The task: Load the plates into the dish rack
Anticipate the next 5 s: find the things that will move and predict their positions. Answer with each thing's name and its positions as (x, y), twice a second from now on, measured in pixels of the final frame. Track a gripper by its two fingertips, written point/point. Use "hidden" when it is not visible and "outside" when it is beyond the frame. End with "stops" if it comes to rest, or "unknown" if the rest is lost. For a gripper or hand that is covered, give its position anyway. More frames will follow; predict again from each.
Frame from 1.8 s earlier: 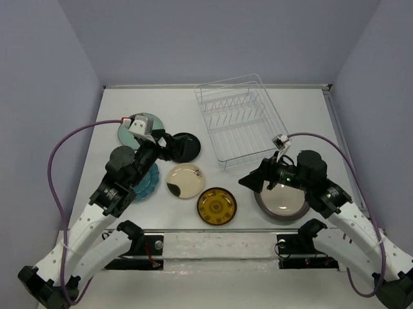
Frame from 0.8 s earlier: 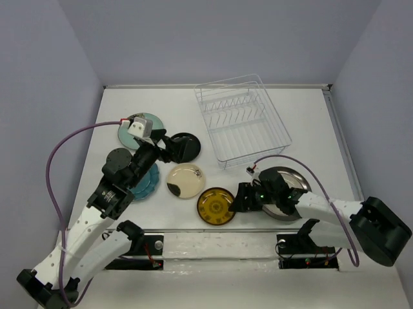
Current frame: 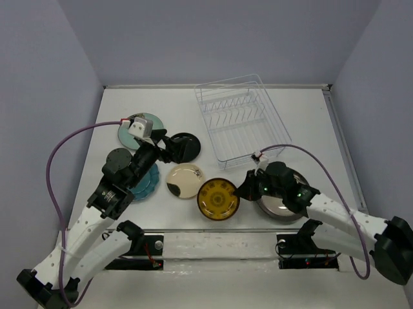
yellow patterned plate: (218, 199) (243, 143) (267, 87) (263, 91) (258, 98) (257, 102) (257, 102) (257, 102) (257, 102) hidden hidden
cream plate with dark patch: (186, 180) (186, 180) (186, 180) (186, 180) (186, 180) (186, 180) (186, 180) (184, 181) (188, 174) (226, 120) hidden
robot's left gripper: (166, 130)/(188, 137) (165, 129)/(186, 135) (163, 129)/(184, 133) (163, 129)/(184, 133) (162, 129)/(184, 133) (160, 128)/(181, 132) (158, 128)/(180, 131) (161, 129)/(183, 133) (161, 129)/(183, 133) (149, 127)/(172, 130) (153, 127)/(175, 131)
robot's right gripper: (233, 193)/(233, 193) (263, 96)/(263, 96) (282, 85)/(282, 85) (279, 89)/(279, 89) (268, 92)/(275, 91) (237, 103)/(249, 102) (202, 184)/(210, 185) (194, 182)/(200, 185) (206, 187)/(206, 187) (242, 116)/(242, 116) (264, 87)/(264, 87)

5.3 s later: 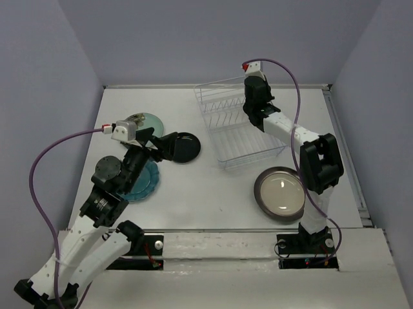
large gray-rimmed plate: (283, 194) (283, 194) (283, 194) (283, 194) (283, 194) (283, 194) (272, 196) (231, 186) (212, 166) (213, 161) (223, 138)
robot's left gripper: (155, 128)/(177, 132) (184, 138)/(202, 144) (216, 174)/(232, 180) (233, 185)/(250, 193) (245, 185)/(261, 191) (257, 189)/(266, 192) (254, 191)/(254, 191) (204, 174)/(204, 174) (185, 165)/(185, 165) (187, 160)/(187, 160) (158, 135)/(177, 139)
robot's right gripper: (270, 87)/(270, 87) (269, 87)/(269, 87) (269, 81)/(269, 81) (260, 95)/(262, 95) (262, 86)/(280, 86) (259, 117)/(275, 118) (256, 127)/(273, 128) (239, 153)/(252, 143) (231, 165)/(241, 156) (229, 168)/(230, 167) (231, 141)/(231, 141)

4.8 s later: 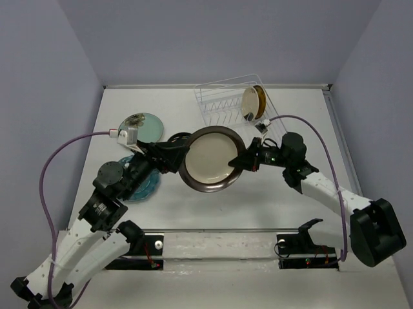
large gray-rimmed plate: (212, 159) (244, 97) (253, 85) (254, 86) (247, 88) (243, 96) stops
teal scalloped plate: (134, 178) (134, 178) (134, 178) (134, 178) (134, 178) (134, 178) (134, 178) (134, 178) (132, 178) (130, 180) (157, 161)
robot's left gripper: (171, 142)/(188, 145) (143, 145)/(165, 146) (149, 147)/(172, 150) (152, 146)/(174, 149) (151, 145)/(173, 149) (151, 145)/(173, 148) (147, 144)/(169, 147) (121, 146)/(145, 144) (124, 146)/(147, 144) stops
robot's right gripper: (228, 161)/(228, 161) (257, 91)/(258, 91) (267, 102)/(268, 102) (270, 93)/(270, 93) (260, 98)/(260, 98) (247, 96)/(257, 96) (226, 84)/(245, 83) (156, 168)/(169, 165) (144, 173)/(153, 175) (149, 178)/(149, 178) (171, 147)/(171, 147)

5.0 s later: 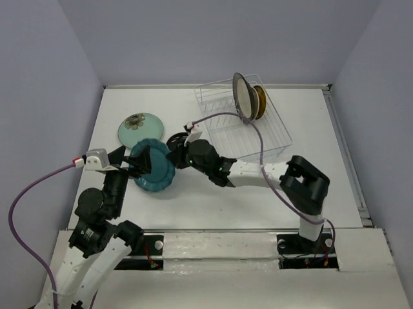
teal scalloped plate: (152, 165) (220, 95) (235, 88) (232, 100) (234, 103) stops
light green flower plate: (141, 131) (141, 131) (141, 131) (141, 131) (141, 131) (141, 131) (141, 131) (141, 129) (145, 124) (166, 132) (186, 139)
robot's left gripper: (125, 145)/(148, 144) (127, 145)/(149, 144) (129, 144)/(152, 144) (139, 144)/(162, 144) (148, 145)/(169, 143) (146, 156)/(156, 143) (135, 155)/(139, 140) (131, 144)/(131, 144) (129, 139)/(129, 139) (146, 146)/(146, 146) (162, 149)/(164, 146)
robot's right gripper: (168, 152)/(168, 152) (240, 75)/(241, 75) (243, 76)/(243, 76) (239, 91)/(239, 91) (229, 94)/(248, 91) (235, 100)/(255, 98) (231, 108)/(249, 105) (232, 108)/(249, 104) (211, 125)/(225, 119) (195, 129)/(206, 124) (195, 132)/(195, 131)

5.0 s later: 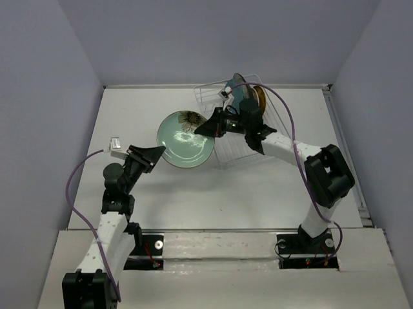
light green flower plate: (186, 139) (212, 102) (229, 90) (226, 98) (226, 102) stops
small black plate: hidden (183, 147) (183, 147) (183, 147) (183, 147) (183, 147) (186, 146) (182, 143) (180, 142) (184, 142) (204, 93)
robot's left gripper: (162, 149)/(164, 146) (152, 139)/(169, 138) (155, 143)/(173, 144) (155, 143)/(173, 144) (154, 146)/(173, 145) (165, 154)/(176, 150) (169, 153)/(173, 151) (164, 155)/(164, 155) (160, 147)/(160, 147) (161, 144)/(170, 141) (142, 135)/(162, 134)
robot's right gripper: (195, 132)/(195, 131) (223, 97)/(225, 96) (237, 84)/(239, 83) (232, 90)/(234, 90) (224, 95)/(243, 90) (234, 89)/(254, 85) (223, 105)/(239, 99) (214, 110)/(227, 103) (199, 130)/(211, 122) (189, 137)/(189, 137) (212, 91)/(213, 90)

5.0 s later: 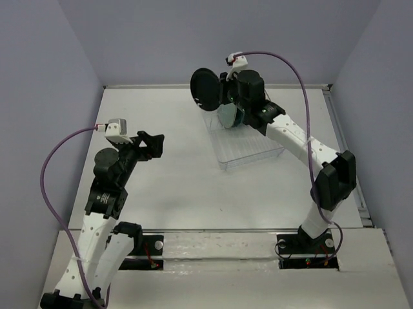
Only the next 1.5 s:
small black plate: (206, 89) (214, 99) (212, 109) (212, 113)
robot's right gripper: (215, 87)/(216, 86) (221, 96)/(222, 96) (211, 100)/(226, 96) (249, 90)/(257, 89)

